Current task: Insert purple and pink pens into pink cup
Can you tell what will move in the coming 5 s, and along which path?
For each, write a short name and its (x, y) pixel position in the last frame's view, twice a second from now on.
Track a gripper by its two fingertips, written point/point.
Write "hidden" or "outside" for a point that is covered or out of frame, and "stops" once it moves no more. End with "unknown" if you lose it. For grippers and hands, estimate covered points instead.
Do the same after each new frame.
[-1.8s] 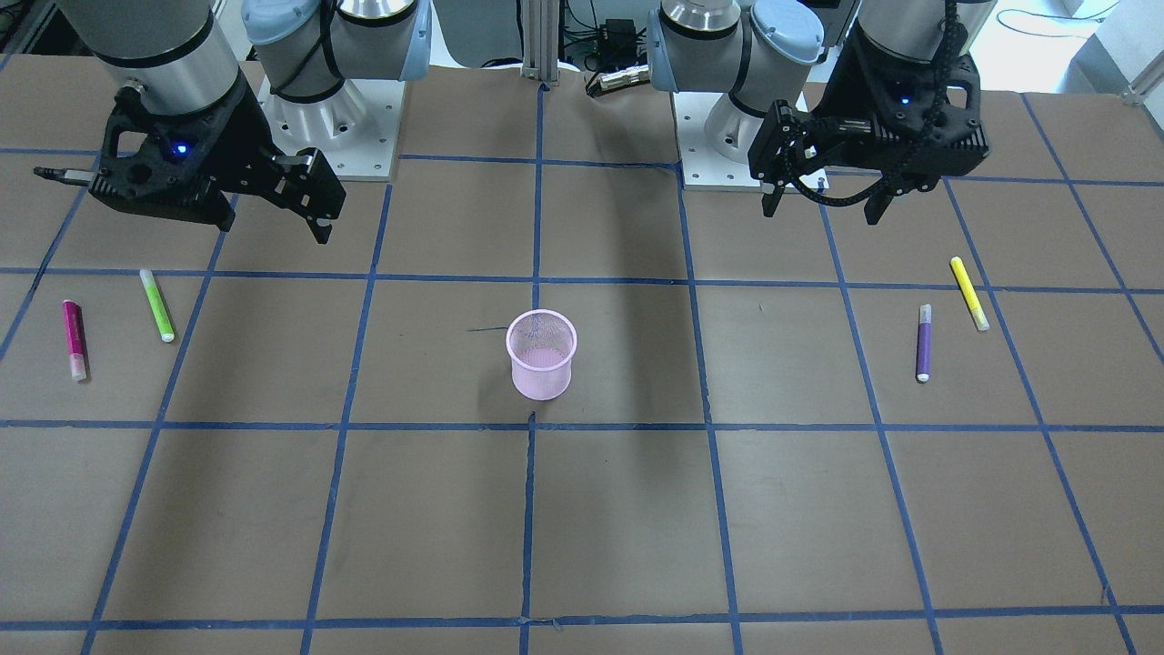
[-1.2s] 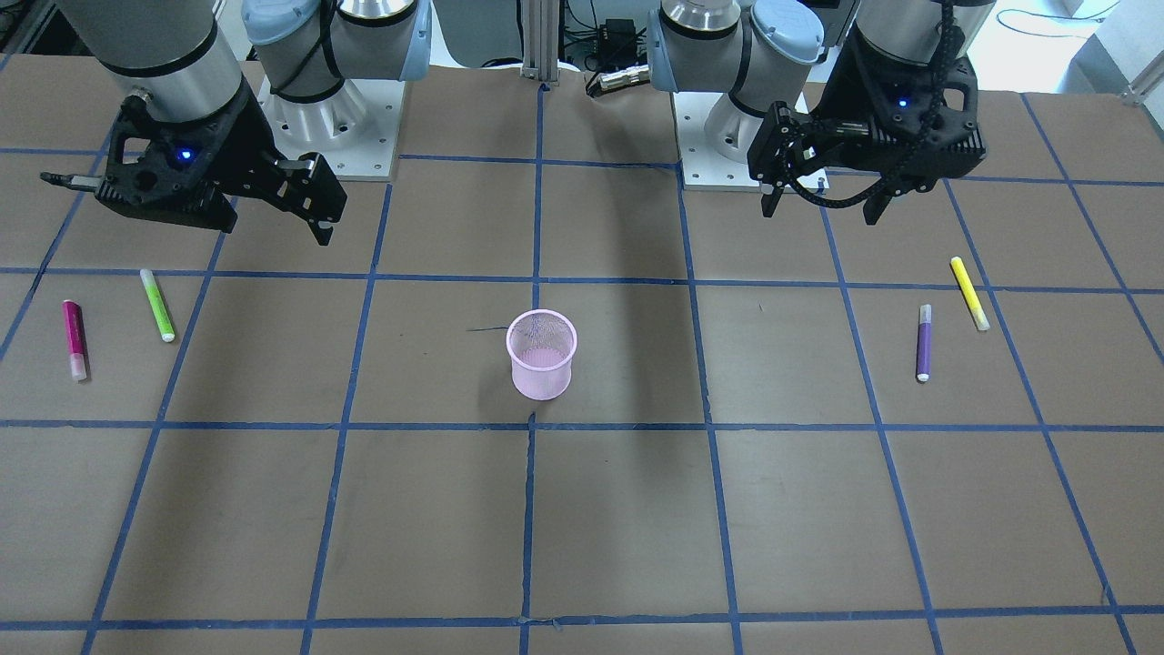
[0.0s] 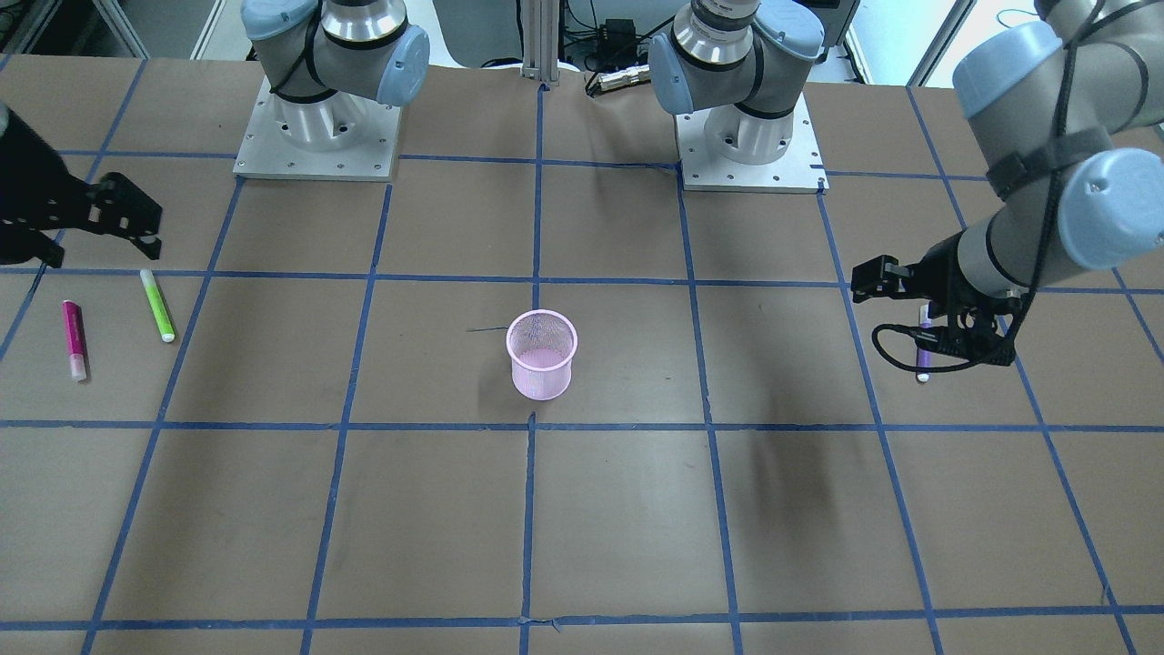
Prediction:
pink pen: (75, 340) (75, 340) (75, 340) (75, 340) (75, 340) (71, 337) (61, 327) (51, 318) (144, 331) (253, 348) (367, 324)
robot's left gripper: (925, 311)/(858, 297) (973, 335)/(907, 327) (976, 379)/(914, 358) (957, 381)/(900, 356) (954, 379)/(897, 356) (948, 375)/(898, 355) (945, 374)/(900, 356) (939, 376)/(913, 366) (937, 376)/(924, 371) (941, 384)/(930, 380) (937, 387)/(925, 382)
robot's right gripper: (145, 251)/(55, 260) (14, 269)/outside (39, 283)/outside (77, 295)/(10, 326) (88, 307)/(29, 336) (78, 318)/(59, 328) (71, 308)/(60, 313) (49, 293)/(36, 298) (92, 294)/(77, 301) (251, 305)/(236, 312) (370, 295)/(361, 304)

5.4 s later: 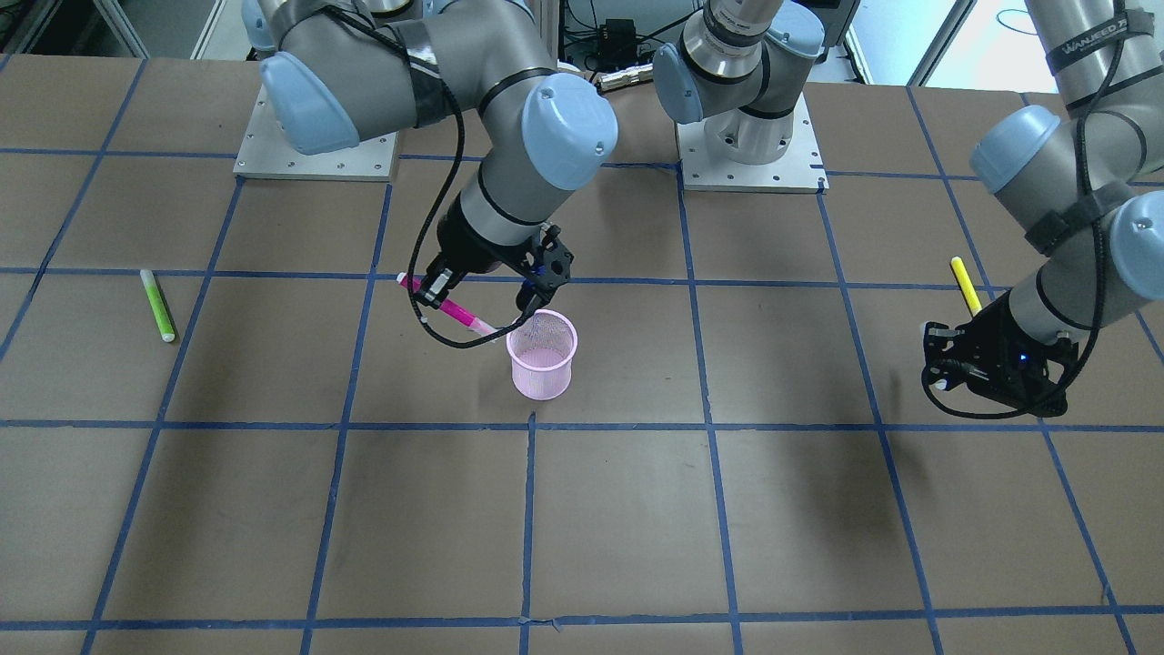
pink pen: (447, 306) (473, 316) (499, 326) (525, 336) (531, 345) (536, 353) stops
purple pen: hidden hidden hidden (917, 348) (876, 339) (830, 330) (714, 315) (609, 308) (569, 322) (549, 330) (542, 336)
robot's left gripper: (939, 382)/(927, 378) (937, 376)/(924, 371) (924, 374)/(911, 369) (927, 370)/(913, 365) (928, 362)/(914, 357) (846, 350)/(831, 345) (725, 323)/(709, 318) (616, 325)/(601, 319) (572, 338)/(558, 333) (547, 341)/(534, 336) (544, 346)/(531, 341)
robot's right gripper: (426, 288)/(419, 297) (475, 283)/(471, 293) (486, 297)/(483, 306) (502, 299)/(498, 313) (505, 280)/(490, 331) (443, 289)/(376, 324) (357, 282)/(265, 289) (308, 261)/(215, 255) (271, 235)/(177, 224) (283, 221)/(190, 210) (293, 212)/(200, 204)

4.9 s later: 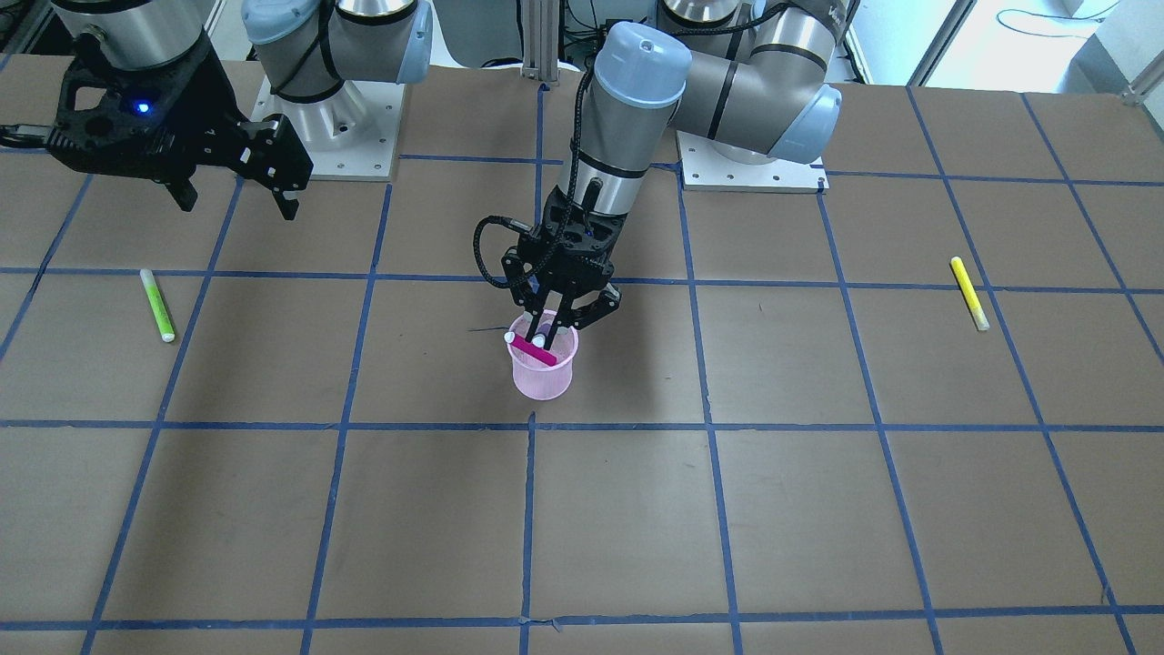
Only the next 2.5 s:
purple pen: (542, 335) (545, 344) (548, 354) stops
robot's left gripper: (544, 345)/(531, 340) (546, 350)/(531, 344) (587, 359)/(519, 334) (691, 335)/(608, 310) (821, 237)/(731, 222) (857, 228)/(767, 218)
robot's right gripper: (292, 213)/(198, 204) (324, 210)/(230, 205) stops

